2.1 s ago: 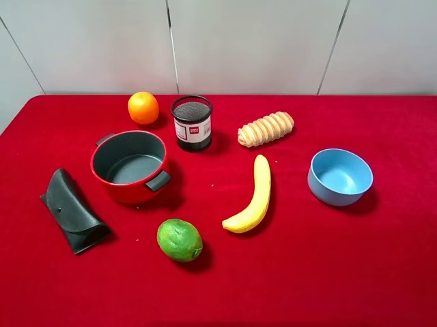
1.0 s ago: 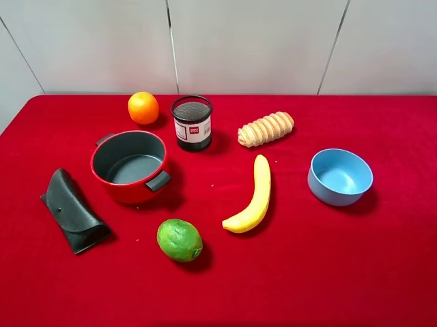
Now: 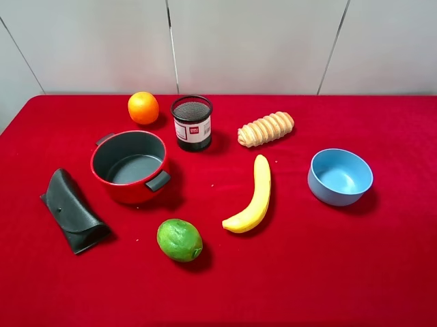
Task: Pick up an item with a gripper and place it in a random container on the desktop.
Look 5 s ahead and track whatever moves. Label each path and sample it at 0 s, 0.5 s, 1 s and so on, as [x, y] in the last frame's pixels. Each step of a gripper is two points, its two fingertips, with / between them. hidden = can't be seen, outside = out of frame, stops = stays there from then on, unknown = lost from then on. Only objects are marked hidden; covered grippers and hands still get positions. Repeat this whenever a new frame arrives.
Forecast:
black robot gripper: outside outside [12, 143]/[12, 138] [79, 123]/[81, 119] [142, 105]/[144, 101] [190, 97]/[192, 93] [230, 97]/[232, 95] [255, 106]/[257, 103] [267, 117]/[268, 114] [272, 129]/[271, 124] [272, 136]/[267, 126]

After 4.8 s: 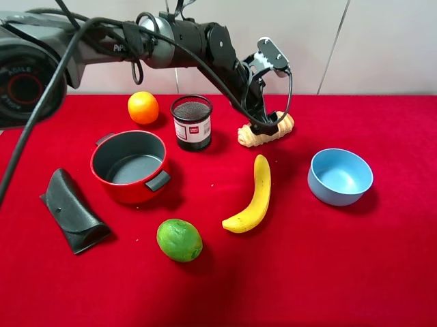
ridged spiral bread roll: [266, 129] [266, 129] [266, 129] [266, 129] [266, 129] [266, 129] [268, 129] [269, 129] [271, 122] [270, 105] [256, 89]
black robot gripper: [272, 134]/[269, 127] [272, 139]/[265, 124] [272, 141]/[262, 122] [272, 142]/[260, 122] [268, 150]/[256, 126] [266, 154]/[253, 127] [265, 148]/[254, 128] [264, 144]/[255, 128] [265, 138]/[257, 121] [262, 120]/[255, 103] [249, 98]/[243, 82]

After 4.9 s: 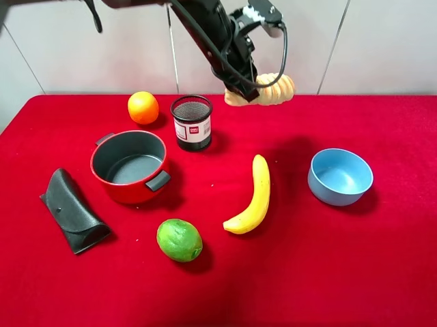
ridged spiral bread roll: [260, 91] [233, 83] [183, 83] [143, 83] [113, 98] [92, 117] [91, 137] [101, 155] [116, 161] stops
black robot gripper: [253, 99]/[247, 83] [226, 92]/[220, 76] [174, 93]/[168, 76] [136, 92]/[128, 74] [109, 105]/[100, 85] [92, 122]/[82, 103] [92, 141]/[80, 124] [101, 159]/[88, 144] [115, 165]/[104, 151] stops

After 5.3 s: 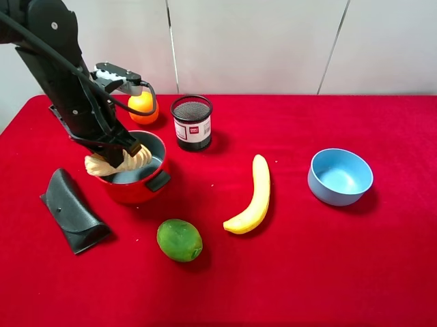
ridged spiral bread roll: [118, 160] [115, 171] stops
black robot gripper: [118, 166]/[106, 150] [125, 170]/[99, 147] [132, 174]/[91, 142] [131, 168]/[84, 133] [121, 149]/[79, 120] [93, 127]/[79, 113] [39, 119]/[37, 114] [5, 123]/[3, 118] outside outside outside

